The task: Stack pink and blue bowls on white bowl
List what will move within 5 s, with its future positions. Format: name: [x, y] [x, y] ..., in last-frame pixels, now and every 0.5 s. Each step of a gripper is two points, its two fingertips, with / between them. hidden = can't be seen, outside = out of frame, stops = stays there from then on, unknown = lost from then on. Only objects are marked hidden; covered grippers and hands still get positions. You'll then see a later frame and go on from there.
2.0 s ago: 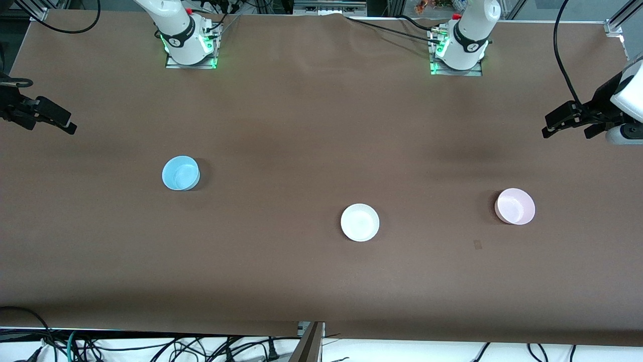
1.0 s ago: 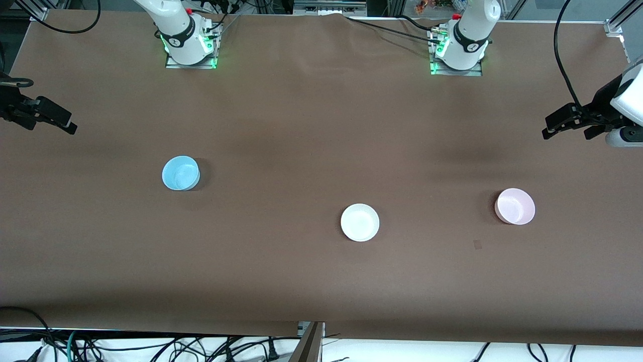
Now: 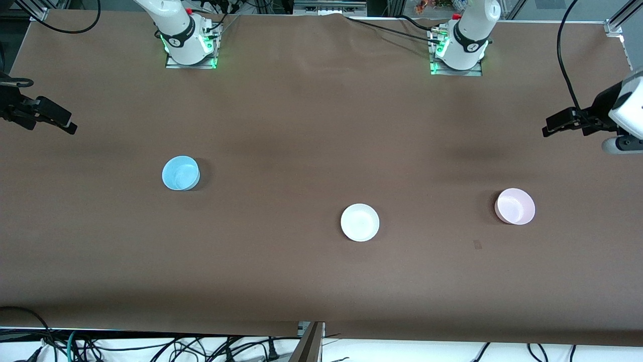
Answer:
pink bowl: [514, 206] [514, 206] [514, 206] [514, 206] [514, 206] [514, 206] [511, 207] [488, 210] [414, 217] [375, 222] [365, 222]
robot's left gripper: [545, 133]/[581, 131] [557, 166]/[590, 161] [522, 202]/[550, 199] [520, 210]/[547, 210] [518, 208]/[538, 207] [528, 205]/[529, 205] [532, 208]/[532, 208] [508, 211]/[509, 211] [427, 212]/[428, 212] [388, 219]/[389, 219] [378, 216]/[379, 215]
robot's right gripper: [35, 127]/[73, 131] [35, 127]/[73, 131] [36, 126]/[74, 130] [37, 126]/[75, 130] [46, 129]/[83, 133] [55, 127]/[90, 132] [62, 125]/[97, 129] [95, 156]/[125, 160] [132, 178]/[158, 181] [149, 178]/[174, 179] [151, 172]/[173, 173]

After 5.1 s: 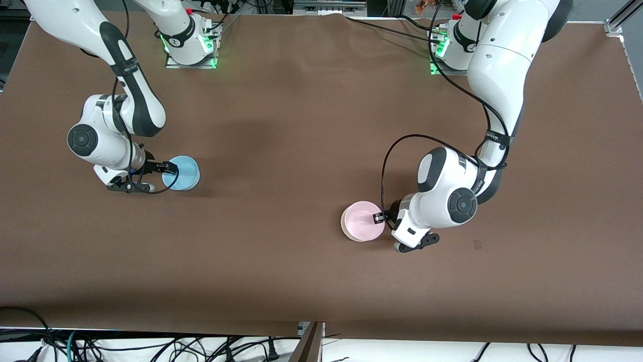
blue bowl: [181, 173] [181, 171] [181, 170] [188, 170] [239, 175] [288, 183] [333, 196] [353, 216] stops
robot's left gripper: [378, 216]/[379, 215] [378, 215]/[379, 215] [374, 216]/[382, 214] [375, 221]/[400, 214] [433, 199]/[465, 194] [491, 159]/[528, 157] [514, 156]/[552, 155] [519, 156]/[557, 155] [532, 156]/[569, 153] [554, 135]/[590, 130] [554, 128]/[592, 123]
robot's right gripper: [151, 171]/[172, 172] [159, 169]/[168, 169] [164, 169]/[164, 170] [169, 166]/[169, 166] [219, 167]/[220, 167] [282, 168]/[283, 168] [322, 183]/[322, 184] [341, 206]/[341, 206] [346, 206]/[346, 206] stops

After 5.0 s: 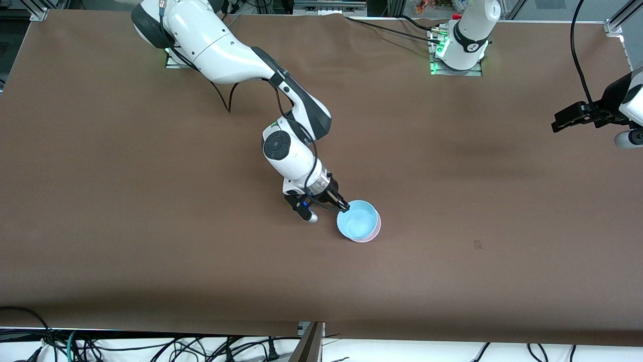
robot's right gripper: [345, 209]/[346, 209] [346, 205]/[346, 206] [346, 205]/[347, 205] [346, 206]/[346, 206] [345, 207]/[347, 208] [344, 206]/[352, 214] [312, 194]/[334, 212] [251, 165]/[281, 180] [174, 140]/[206, 151] [102, 125]/[134, 132] [72, 101]/[110, 105]

